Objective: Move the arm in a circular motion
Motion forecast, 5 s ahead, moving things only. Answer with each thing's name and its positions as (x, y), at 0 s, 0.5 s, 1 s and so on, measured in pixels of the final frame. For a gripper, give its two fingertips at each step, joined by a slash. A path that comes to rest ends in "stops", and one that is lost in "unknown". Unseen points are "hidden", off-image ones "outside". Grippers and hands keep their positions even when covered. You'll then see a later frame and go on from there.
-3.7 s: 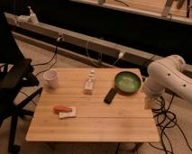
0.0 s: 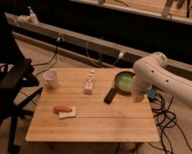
robot's right gripper: (136, 103)/(133, 92) (133, 96)/(130, 86) (132, 93)/(130, 86) (138, 84)/(137, 83) (140, 79)/(140, 78) (135, 82)/(134, 73) (129, 84)/(128, 74) (132, 82)/(130, 73) (128, 80)/(127, 75) (118, 78)/(118, 77) (100, 82)/(99, 79)

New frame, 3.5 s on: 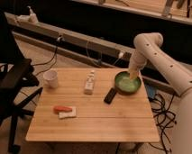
robot's right gripper: (132, 82)/(130, 73) (128, 80)/(127, 75) (118, 78)/(118, 77) (100, 82)/(99, 79) (98, 87)/(94, 78) (103, 89)/(99, 79) (107, 91)/(102, 81) (102, 89)/(99, 83) (107, 96)/(106, 95) (126, 101)/(126, 100) (135, 95)/(135, 87)

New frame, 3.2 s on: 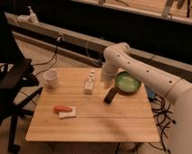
robot's right gripper: (106, 91)/(102, 81) (101, 90)/(100, 87) (115, 100)/(115, 99) (133, 98)/(133, 96) (134, 96)/(133, 87) (130, 95)/(129, 86) (135, 96)/(134, 87) (128, 92)/(128, 89) (130, 83)/(129, 82) (122, 76)/(122, 75) (113, 81)/(111, 73)

